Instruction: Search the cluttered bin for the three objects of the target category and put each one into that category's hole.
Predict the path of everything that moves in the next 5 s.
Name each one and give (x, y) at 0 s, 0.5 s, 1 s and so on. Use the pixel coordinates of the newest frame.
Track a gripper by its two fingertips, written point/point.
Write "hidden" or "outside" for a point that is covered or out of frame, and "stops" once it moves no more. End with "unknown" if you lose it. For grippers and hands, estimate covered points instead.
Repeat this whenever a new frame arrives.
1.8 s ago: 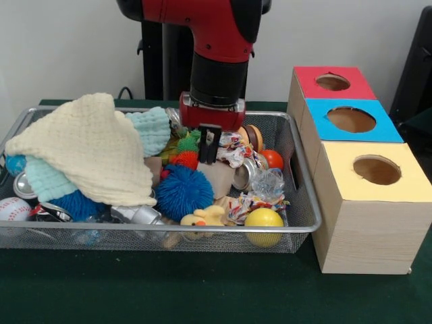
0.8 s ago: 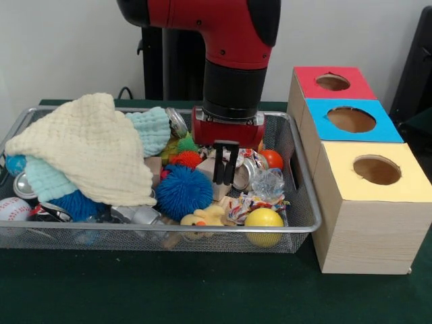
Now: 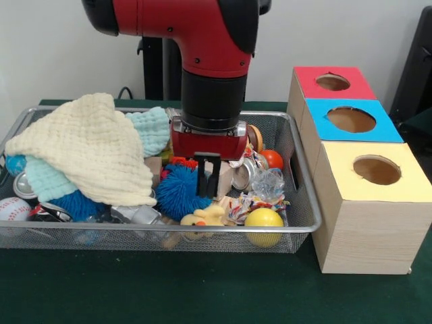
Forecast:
gripper: (204, 197)/(204, 197) (194, 202)/(188, 202) (207, 204)/(180, 204) (205, 208)/(179, 208) (204, 215)/(178, 215) (209, 222)/(182, 222) (210, 216)/(184, 216) (200, 213)/(200, 213) (200, 213)/(200, 213) (204, 209)/(204, 209) (208, 184)/(208, 184)

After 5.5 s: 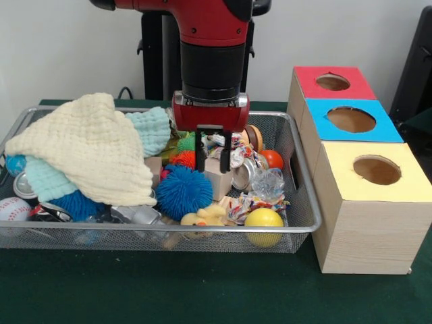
gripper: (210, 171)/(208, 171) (223, 171)/(196, 171) (224, 179)/(197, 179) (227, 192)/(201, 193) (222, 195)/(197, 196) (205, 195)/(179, 196) (202, 195)/(177, 197) (204, 196)/(179, 197) (212, 197)/(187, 199) (227, 199)/(202, 200) (229, 200)/(204, 202)

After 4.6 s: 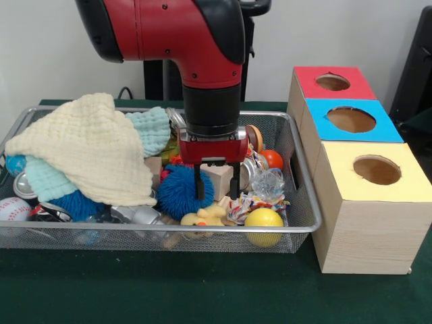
yellow plush duck: (203, 221) (203, 221) (202, 222) (200, 223) (193, 227) (192, 228) (191, 229) (193, 229) (191, 230) (187, 218) (187, 184)
gripper: (227, 199)/(202, 200) (230, 202)/(205, 203) (228, 208)/(203, 210) (212, 210)/(187, 212) (202, 211)/(177, 212) (201, 214)/(175, 215) (203, 218)/(176, 220) (203, 223)/(185, 224) (195, 224)/(195, 224) (189, 215)/(189, 215) (179, 178)/(179, 178)

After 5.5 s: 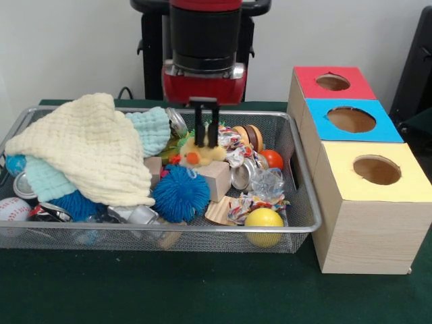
yellow plush duck: (201, 153) (257, 105) (288, 72) (298, 46) (301, 31) (299, 33) (299, 38) (319, 30) (325, 34) (323, 48) (326, 53)
gripper: (198, 151)/(198, 151) (258, 101)/(258, 101) (289, 72)/(289, 72) (304, 44)/(304, 44) (302, 23)/(302, 23) (300, 29)/(300, 29) (299, 32)/(299, 32) (317, 24)/(317, 24) (326, 27)/(326, 27) (322, 43)/(322, 43) (324, 47)/(324, 47)

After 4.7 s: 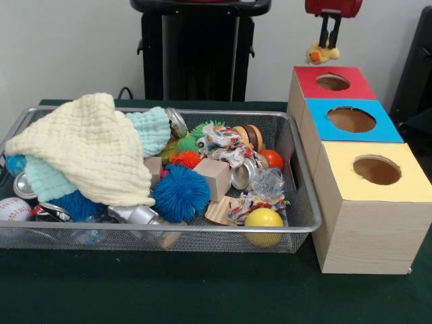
yellow plush duck: (322, 53) (329, 52) (338, 53) (337, 61) (330, 71) (332, 76) stops
gripper: (322, 47)/(322, 47) (331, 45)/(331, 45) (343, 47)/(343, 47) (335, 56)/(335, 56) (329, 66)/(329, 66) (335, 69)/(335, 69) (339, 75)/(339, 75) (341, 79)/(341, 79) (341, 80)/(341, 80) (342, 79)/(342, 79) (356, 80)/(334, 77)

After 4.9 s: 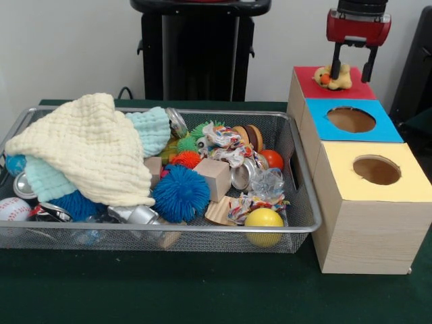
yellow plush duck: (333, 78) (333, 78) (334, 77) (335, 77) (334, 77) (334, 77) (336, 76) (343, 63) stops
gripper: (354, 80)/(335, 78) (357, 80)/(334, 77) (358, 79)/(336, 76) (356, 80)/(333, 78) (332, 98)/(309, 96) (331, 99)/(307, 98) (337, 87)/(315, 86) (349, 56)/(328, 55) (355, 51)/(333, 49) (354, 51)/(331, 49) (357, 51)/(334, 49)

